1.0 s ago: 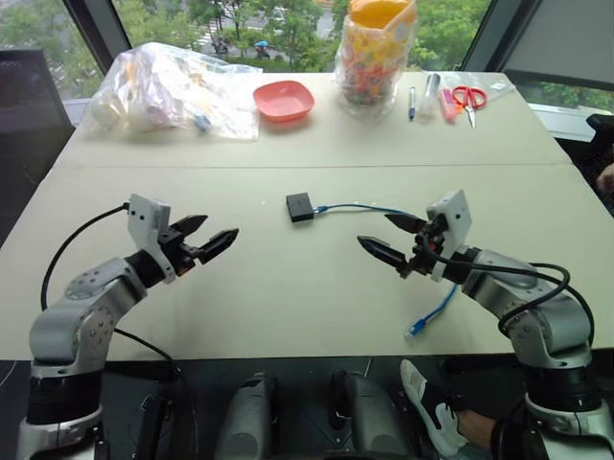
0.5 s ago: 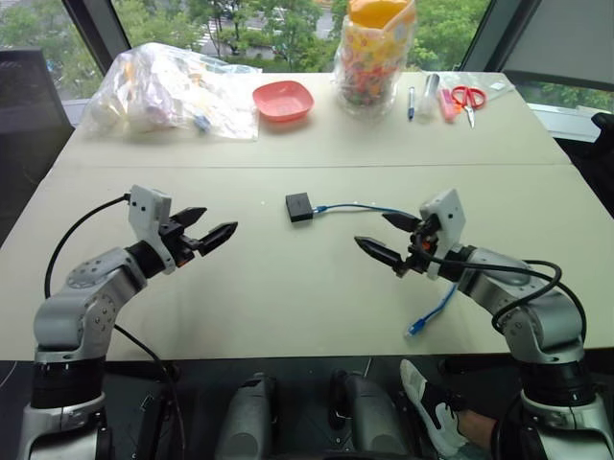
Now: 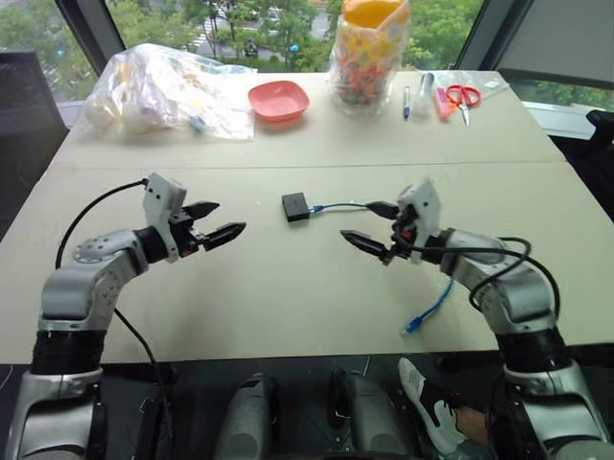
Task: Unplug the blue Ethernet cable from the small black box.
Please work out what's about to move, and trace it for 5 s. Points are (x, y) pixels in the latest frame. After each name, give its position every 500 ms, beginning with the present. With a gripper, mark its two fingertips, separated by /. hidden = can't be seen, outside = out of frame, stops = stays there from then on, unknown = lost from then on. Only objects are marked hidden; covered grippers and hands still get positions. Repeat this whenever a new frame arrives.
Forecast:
small black box: (296, 207) (291, 208) (288, 195) (299, 158) (301, 155) (298, 147) (319, 133) (331, 132) (334, 132) (280, 121) (255, 125)
blue Ethernet cable: (408, 254) (404, 254) (401, 252) (404, 240) (404, 238) (396, 233) (408, 222) (418, 221) (425, 218) (454, 231) (481, 225)
left gripper: (220, 204)/(247, 223) (201, 213)/(228, 235) (199, 195)/(227, 212) (272, 146)/(292, 155) (300, 142)/(306, 148) (294, 135)/(298, 140) (316, 120)/(319, 124) (330, 117)/(334, 122) (333, 117)/(337, 121) (278, 105)/(281, 109) (250, 110)/(256, 115)
right gripper: (340, 231)/(366, 205) (304, 220)/(320, 197) (305, 207)/(307, 203) (321, 173)/(323, 167) (322, 170)/(325, 164) (331, 182)/(361, 166) (353, 149)/(365, 149) (356, 134)/(356, 141) (357, 135)/(356, 140) (403, 130)/(402, 135) (428, 137)/(434, 142)

